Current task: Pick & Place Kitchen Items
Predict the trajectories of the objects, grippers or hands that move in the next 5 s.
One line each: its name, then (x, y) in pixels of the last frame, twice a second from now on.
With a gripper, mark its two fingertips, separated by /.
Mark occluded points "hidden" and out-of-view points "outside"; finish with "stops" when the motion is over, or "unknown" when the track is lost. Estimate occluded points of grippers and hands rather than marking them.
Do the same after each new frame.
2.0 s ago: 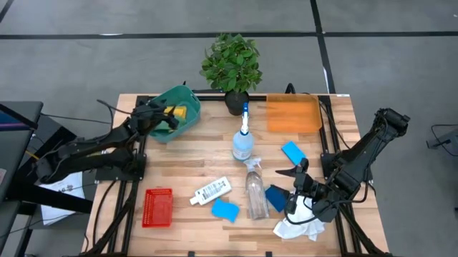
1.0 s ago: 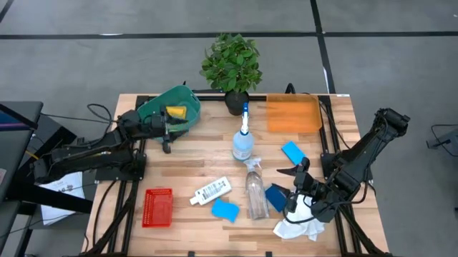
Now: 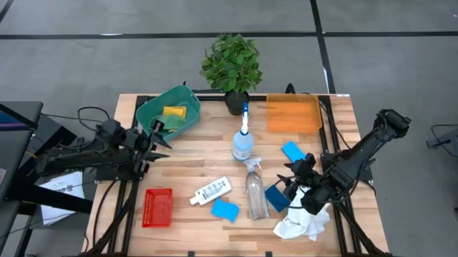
light blue sponge: (294, 153) (294, 153) (294, 153) (294, 153) (294, 153) (294, 153) (293, 151) (289, 160) (284, 169) (276, 177) (258, 183)
robot's left gripper: (173, 149)/(171, 156) (170, 154)/(167, 161) (175, 145)/(173, 152) (176, 143)/(174, 150) (178, 143)/(176, 150) (182, 143)/(180, 150) (182, 143)/(180, 150) (182, 143)/(180, 150) (182, 143)/(180, 150) (189, 148)/(187, 154) (197, 164)/(194, 171)
robot's right gripper: (278, 174)/(284, 164) (286, 169)/(294, 161) (296, 162)/(307, 157) (296, 162)/(306, 158) (295, 167)/(300, 157) (297, 168)/(298, 161) (300, 161)/(301, 156) (291, 164)/(292, 163) (289, 175)/(289, 175) (279, 189)/(279, 189) (262, 196)/(262, 196)

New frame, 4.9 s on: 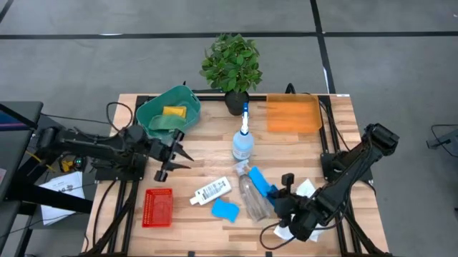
light blue sponge: (260, 182) (247, 185) (244, 178) (231, 177) (226, 174) (224, 172) (221, 170) (219, 172) (209, 181) (182, 191) (162, 195)
robot's left gripper: (194, 161)/(192, 168) (214, 170)/(208, 180) (217, 170)/(214, 179) (214, 169)/(214, 174) (212, 163)/(213, 167) (212, 162)/(213, 166) (212, 163)/(213, 166) (212, 168)/(212, 168) (205, 173)/(205, 173) (184, 182)/(184, 182) (159, 184)/(159, 184)
robot's right gripper: (265, 194)/(265, 194) (254, 196)/(254, 196) (252, 188)/(252, 188) (239, 185)/(239, 185) (232, 180)/(232, 180) (231, 176)/(231, 176) (227, 174)/(227, 174) (226, 172)/(226, 172) (236, 180)/(235, 175) (249, 181)/(249, 173) (267, 179)/(269, 171)

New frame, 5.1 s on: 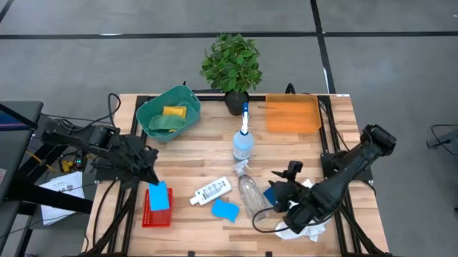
light blue sponge: (159, 196) (158, 196) (158, 196) (157, 199) (156, 204) (156, 208) (158, 208) stops
robot's left gripper: (158, 184)/(158, 184) (158, 185)/(158, 185) (157, 185)/(157, 185) (156, 190)/(156, 190) (155, 196)/(155, 196) (156, 197)/(156, 197) (158, 200)/(158, 200) (158, 199)/(158, 199) (160, 194)/(158, 201) (161, 198)/(156, 207) (165, 199)/(160, 206)
robot's right gripper: (269, 179)/(272, 171) (280, 173)/(284, 165) (283, 171)/(287, 163) (284, 176)/(289, 168) (284, 178)/(289, 170) stops

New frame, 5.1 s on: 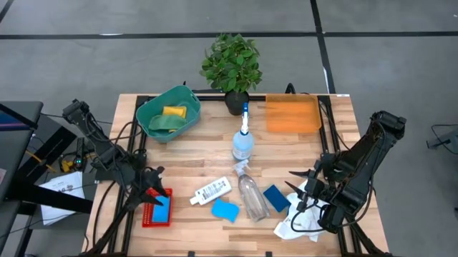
light blue sponge: (225, 210) (225, 210) (225, 210) (225, 210) (225, 210) (225, 210) (225, 210) (226, 210) (227, 210) (226, 214) (214, 217)
robot's left gripper: (167, 198)/(162, 205) (175, 203)/(170, 211) (185, 206)/(181, 214) (195, 211)/(192, 220) (207, 210)/(206, 218) (218, 212)/(220, 216) (213, 206)/(217, 209) (213, 205)/(216, 208) (214, 208)/(217, 211) (215, 209)/(215, 209) (210, 212)/(210, 212)

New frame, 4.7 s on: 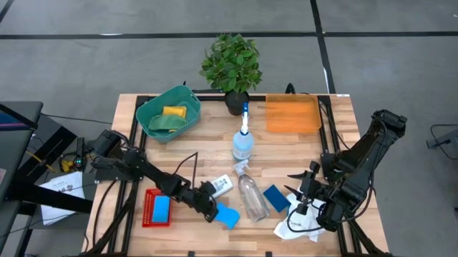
light blue sponge: (225, 216) (206, 218) (190, 213) (174, 208) (157, 203) (158, 208) stops
robot's left gripper: (215, 211)/(215, 211) (200, 207)/(200, 207) (174, 198)/(174, 198) (161, 189)/(161, 189) (154, 192)/(154, 192) (155, 197)/(155, 197) (155, 196)/(155, 196) (156, 198)/(156, 198) (156, 196)/(155, 199) (157, 196)/(155, 200) (165, 192)/(163, 196)
robot's right gripper: (284, 185)/(287, 176) (283, 184)/(287, 175) (282, 179)/(286, 170) (283, 175)/(287, 166) (281, 173)/(285, 165) stops

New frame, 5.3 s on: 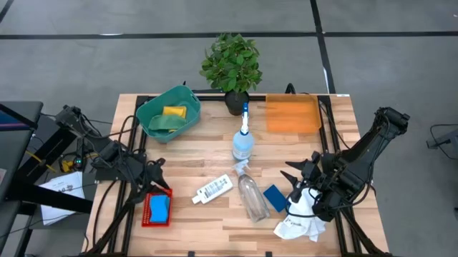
robot's left gripper: (169, 190)/(167, 194) (179, 184)/(178, 189) (191, 175)/(191, 179) (195, 172)/(196, 176) (197, 175)/(197, 180) stops
robot's right gripper: (280, 170)/(285, 162) (280, 171)/(285, 163) (281, 171)/(285, 163) (279, 170)/(284, 162) (278, 176)/(282, 169) (280, 185)/(285, 179) (281, 188)/(286, 182) (281, 203)/(283, 194) (284, 212)/(283, 203) stops

